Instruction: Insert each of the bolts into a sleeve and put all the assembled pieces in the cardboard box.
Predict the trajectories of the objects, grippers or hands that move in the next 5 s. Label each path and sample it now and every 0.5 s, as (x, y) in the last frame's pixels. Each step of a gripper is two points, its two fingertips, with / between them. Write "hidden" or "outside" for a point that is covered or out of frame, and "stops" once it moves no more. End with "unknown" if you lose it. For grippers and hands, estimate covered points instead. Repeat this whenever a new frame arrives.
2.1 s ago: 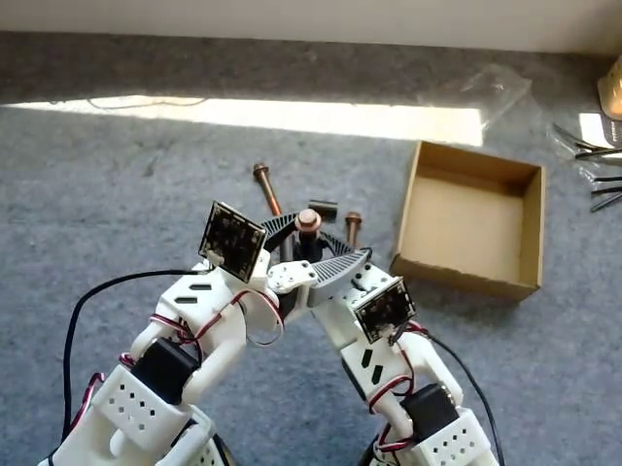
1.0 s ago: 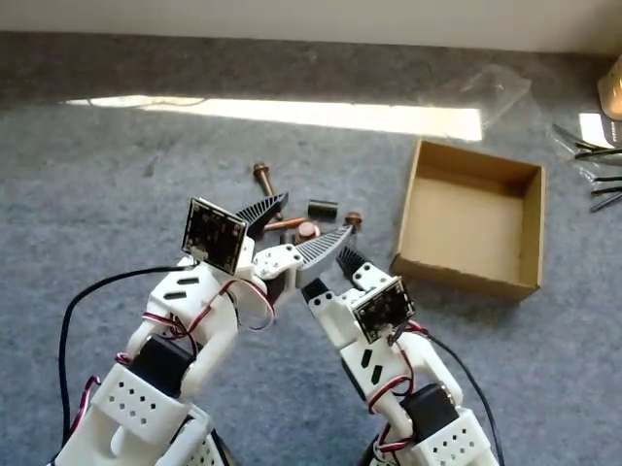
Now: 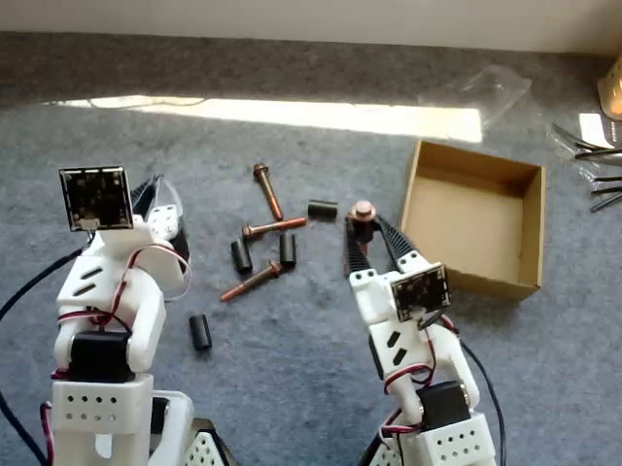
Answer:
copper bolt: (363, 229) (417, 243) (450, 238) (454, 204) hidden (416, 209) (415, 210) (415, 210) hidden hidden (415, 210)
black sleeve: (363, 230) (416, 245) (448, 249) hidden hidden hidden hidden (415, 199) hidden hidden (415, 199)
left gripper: (157, 177)/(163, 178) (158, 239)/(166, 239) (169, 264)/(177, 264) (170, 266)/(178, 266) (170, 266)/(178, 266) (170, 266)/(178, 266) (172, 271)/(179, 271) (172, 272)/(180, 272) (172, 272)/(180, 272) (167, 272)/(175, 272) (133, 271)/(141, 270)
right gripper: (348, 219)/(376, 217) (401, 238)/(429, 233) (433, 228)/(467, 224) (445, 196)/(468, 196) (453, 192)/(473, 193) (426, 196)/(443, 197) (417, 197)/(442, 198) (442, 147)/(473, 148) (418, 133)/(452, 131) (383, 149)/(419, 143) (322, 208)/(354, 194)

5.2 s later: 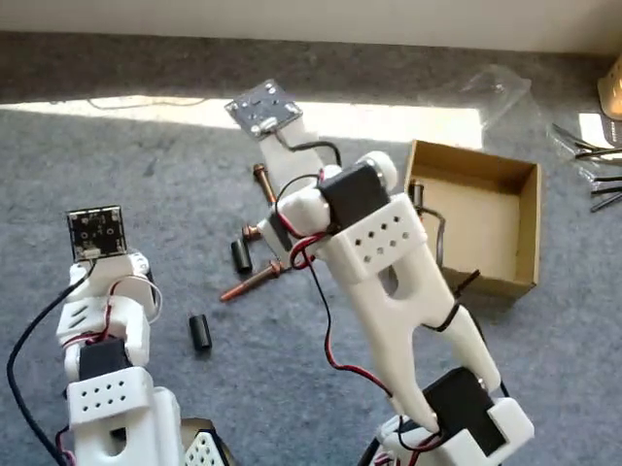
left gripper: (120, 271)/(127, 270) (100, 282)/(108, 281) (105, 297)/(113, 295) (97, 300)/(104, 297) (81, 306)/(89, 303) (67, 312)/(75, 308) stops
right gripper: (298, 231)/(328, 215) (260, 263)/(288, 244) (255, 287)/(285, 278) (239, 301)/(268, 293) (226, 311)/(254, 304) (214, 311)/(244, 305) (198, 314)/(230, 309) (191, 327)/(222, 321) (191, 327)/(222, 321) (191, 328)/(220, 322) (190, 330)/(217, 325)

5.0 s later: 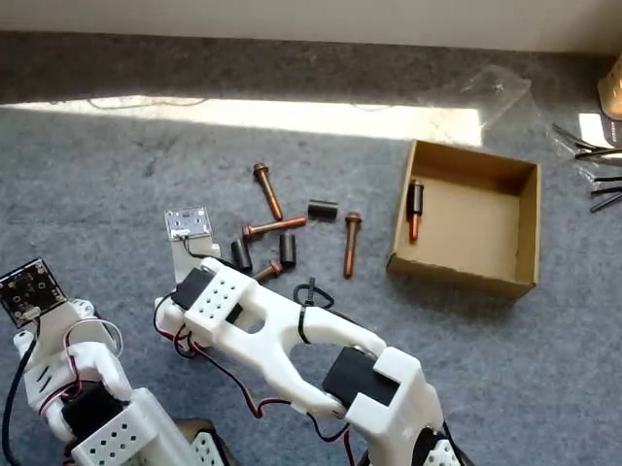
black sleeve: hidden hidden (215, 328) (231, 310) hidden hidden hidden hidden hidden hidden hidden
right gripper: (190, 330)/(217, 325) (191, 331)/(211, 327) (200, 329)/(219, 324) (221, 310)/(241, 304) (285, 285)/(306, 276) (344, 285)/(364, 273) (348, 313)/(365, 302) (340, 329)/(355, 316) (339, 333)/(353, 319) (339, 325)/(355, 311) (341, 328)/(357, 314)

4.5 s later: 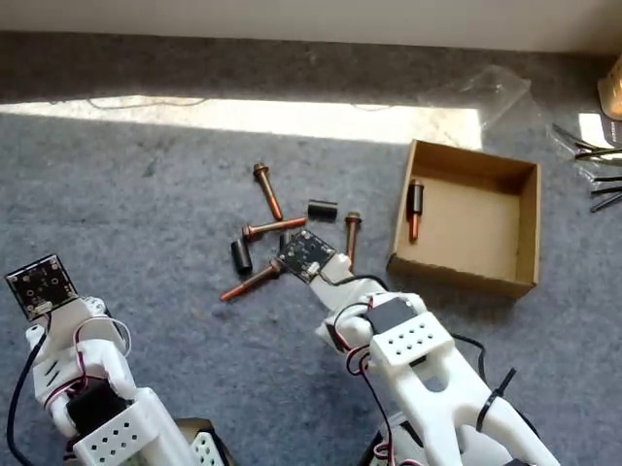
black sleeve: hidden hidden hidden hidden hidden hidden hidden hidden hidden (343, 273) (363, 262)
left gripper: (78, 310)/(86, 306) (78, 310)/(86, 306) (78, 310)/(86, 306) (78, 310)/(86, 306) (78, 310)/(86, 306) (78, 310)/(86, 306) (78, 310)/(86, 306) (78, 310)/(86, 306) (78, 310)/(86, 306) (78, 310)/(86, 306) (109, 303)/(116, 303)
right gripper: (339, 325)/(355, 311) (341, 328)/(357, 314) (341, 330)/(356, 313) (339, 334)/(355, 310) (340, 327)/(357, 303) (338, 323)/(355, 300) (336, 322)/(351, 304) (336, 312)/(351, 297) (334, 295)/(353, 282) (333, 279)/(355, 266) (350, 264)/(375, 255)

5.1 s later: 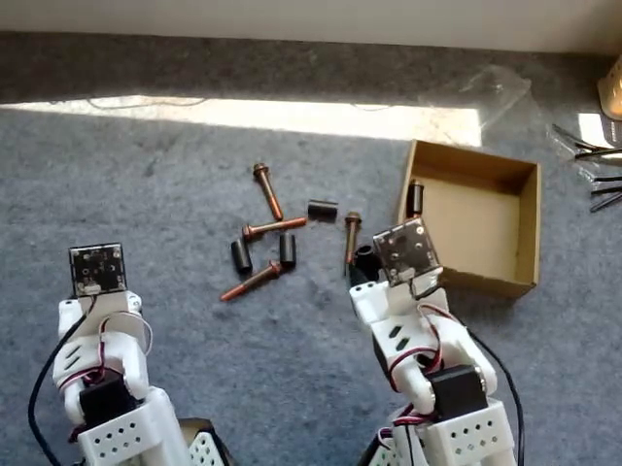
black sleeve: (366, 260) (375, 257) (384, 254) (390, 252) (387, 260) stops
copper bolt: (268, 191) (268, 191) (268, 191) (268, 191) (268, 191) (268, 191) (268, 191) (268, 191) (266, 192) (260, 193) (254, 189)
left gripper: (115, 302)/(122, 302) (156, 271)/(164, 272) (198, 240)/(205, 243) (243, 190)/(253, 194) (269, 182)/(299, 187) (239, 190)/(274, 196) (236, 192)/(270, 189) (232, 193)/(265, 182) (236, 189)/(263, 179) (249, 183)/(263, 179) (245, 176)/(259, 175)
right gripper: (353, 261)/(379, 253) (362, 257)/(388, 251) (371, 252)/(397, 248) (376, 249)/(402, 247) (373, 258)/(399, 255) stops

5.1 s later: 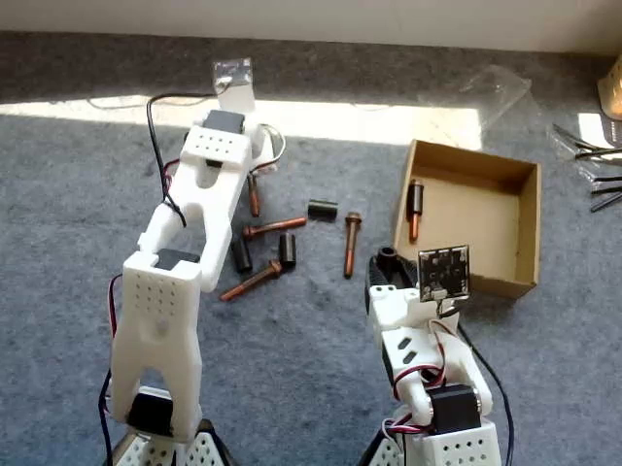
black sleeve: (387, 260) (376, 263) (349, 261) (321, 259) (298, 255) stops
copper bolt: (253, 187) (236, 157) (237, 175) (237, 193) (235, 203) (233, 174) (247, 151) (253, 167) (248, 186) (254, 195) (261, 201)
left gripper: (244, 175)/(259, 174) (229, 139)/(246, 141) (229, 156)/(247, 159) (229, 174)/(248, 178) (227, 184)/(248, 190) (225, 157)/(249, 163) (237, 135)/(265, 139) (243, 155)/(273, 158) (238, 176)/(269, 178) (248, 181)/(278, 183) (258, 187)/(287, 190)
right gripper: (373, 258)/(399, 255) (363, 261)/(389, 256) (335, 259)/(361, 252) (307, 256)/(333, 247) (284, 252)/(309, 241) (281, 246)/(306, 234) stops

